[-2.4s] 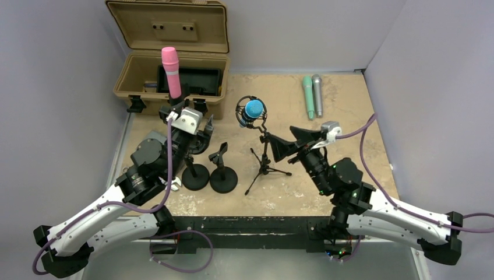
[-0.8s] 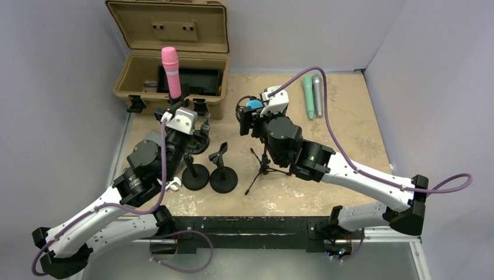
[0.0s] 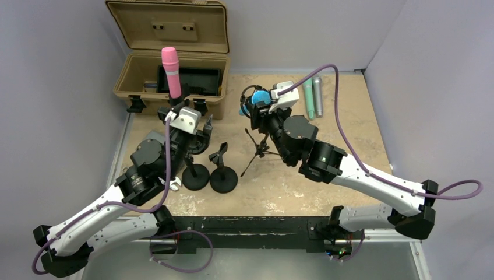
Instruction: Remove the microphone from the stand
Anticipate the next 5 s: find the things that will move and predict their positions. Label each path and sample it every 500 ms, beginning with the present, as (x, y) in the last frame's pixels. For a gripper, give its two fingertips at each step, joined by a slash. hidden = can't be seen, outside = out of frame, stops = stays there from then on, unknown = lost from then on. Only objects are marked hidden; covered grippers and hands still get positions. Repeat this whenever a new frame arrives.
blue microphone: (255, 102) (252, 105) (247, 112) (244, 115) (241, 115) (240, 115) (252, 102) (297, 89) hidden (295, 118) (295, 114)
black tripod stand with shock mount: (259, 130) (259, 134) (258, 142) (257, 144) (255, 144) (254, 144) stops
robot's right gripper: (252, 103)/(265, 100) (244, 108)/(257, 103) (244, 116)/(256, 110) (243, 114)/(266, 105) (237, 111)/(254, 105) (237, 109)/(251, 103) (250, 95)/(265, 90) (309, 77)/(323, 74) (307, 88)/(323, 89) (290, 97)/(301, 95) (286, 87)/(296, 85)

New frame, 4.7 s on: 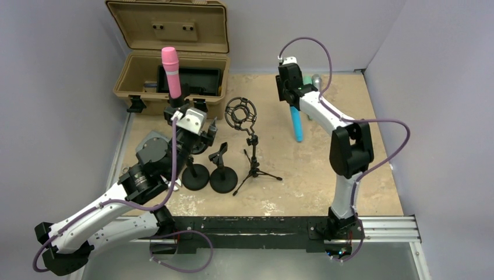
blue microphone: (295, 118) (295, 110) (296, 103) (296, 97) (288, 97) (281, 97) (286, 97) (289, 96) (286, 97) stops
black tripod stand with shock mount: (251, 145) (251, 145) (251, 145) (251, 145) (251, 145) (251, 145) (251, 145) (251, 145) (250, 144) (252, 138) (254, 134)
robot's left gripper: (189, 104)/(215, 116) (190, 105)/(216, 118) (189, 105)/(215, 118) (189, 105)/(215, 118) (195, 107)/(220, 121) (213, 112)/(235, 130) (217, 114)/(239, 133) stops
robot's right gripper: (287, 94)/(297, 92) (289, 80)/(299, 79) (290, 78)/(299, 77) (286, 82)/(301, 80) (285, 78)/(306, 76) (273, 149)/(284, 145) (256, 171)/(260, 169) (254, 164)/(256, 164) (254, 164)/(254, 164) (258, 155)/(260, 155) (258, 153)/(261, 152)

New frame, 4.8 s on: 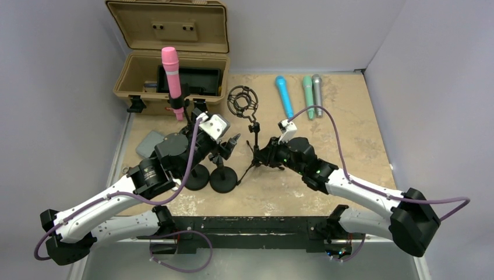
black tripod stand with shock mount: (253, 134) (257, 136) (261, 138) (264, 140) (267, 142) (269, 145) (266, 142) (262, 135) (262, 134) (261, 138) (261, 141)
robot's right gripper: (257, 153)/(260, 152) (260, 154)/(264, 153) (259, 156)/(263, 154) (252, 166)/(267, 162) (256, 165)/(269, 164) (261, 166)/(267, 168) (263, 166)/(265, 167) (261, 154)/(264, 154) (258, 155)/(270, 153) (261, 141)/(276, 139) (256, 152)/(274, 146)

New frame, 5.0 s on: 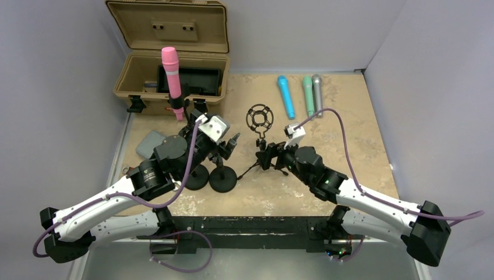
black tripod stand with shock mount: (261, 142) (263, 146) (266, 150) stops
pink microphone: (174, 81) (174, 81) (174, 81) (174, 81) (174, 81) (174, 81) (174, 81) (176, 81) (188, 83) (210, 88) (221, 93)
tall black round-base microphone stand: (188, 126) (188, 126) (188, 126) (188, 126) (188, 126) (188, 126) (188, 126) (190, 126) (200, 127) (218, 132) (227, 136)
robot's left gripper: (217, 114)/(238, 132) (217, 114)/(239, 133) (218, 115)/(240, 133) (219, 115)/(240, 133) (203, 109)/(229, 125) (140, 85)/(174, 84) (148, 77)/(178, 74) (168, 79)/(182, 80) (189, 82)/(197, 84) (219, 87)/(225, 93) (222, 87)/(236, 102)
robot's right gripper: (257, 152)/(274, 146) (251, 151)/(263, 142) (251, 159)/(259, 150) (257, 166)/(270, 158) (269, 152)/(285, 149) (277, 147)/(293, 143) (280, 148)/(296, 143) (279, 147)/(295, 142) (278, 147)/(294, 142) (279, 138)/(296, 133) (244, 125)/(261, 108)

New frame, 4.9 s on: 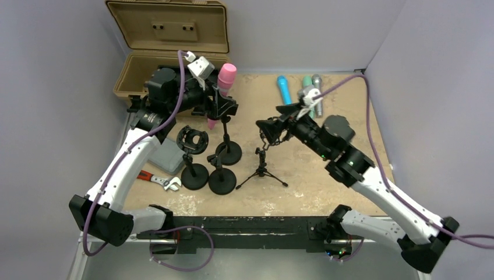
robot's left gripper: (223, 88)/(235, 101) (218, 84)/(234, 99) (219, 87)/(233, 98) (226, 90)/(234, 97) (227, 90)/(233, 95) (234, 96)/(238, 102) (236, 97)/(240, 103) (237, 97)/(240, 103) (236, 96)/(240, 104) (220, 85)/(236, 100) (218, 90)/(233, 102)
robot's right gripper: (257, 121)/(275, 107) (233, 123)/(240, 99) (228, 113)/(229, 90) (227, 114)/(226, 98) (229, 109)/(229, 107) (231, 117)/(230, 97) (229, 117)/(227, 104) (229, 117)/(227, 104) (231, 117)/(230, 103) (226, 117)/(230, 106) (230, 114)/(238, 106)

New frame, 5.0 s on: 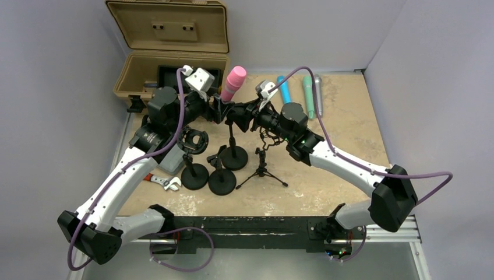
robot's left gripper: (218, 90)/(233, 102) (219, 89)/(235, 101) (228, 92)/(235, 98) (232, 94)/(238, 101) stops
robot's right gripper: (229, 114)/(237, 106) (227, 117)/(236, 110) (229, 118)/(239, 109) (239, 118)/(248, 101) (234, 127)/(239, 108) (233, 129)/(241, 107) (233, 126)/(240, 110) (234, 123)/(240, 111) (232, 130)/(241, 110) (235, 122)/(238, 115) (234, 123)/(239, 114)

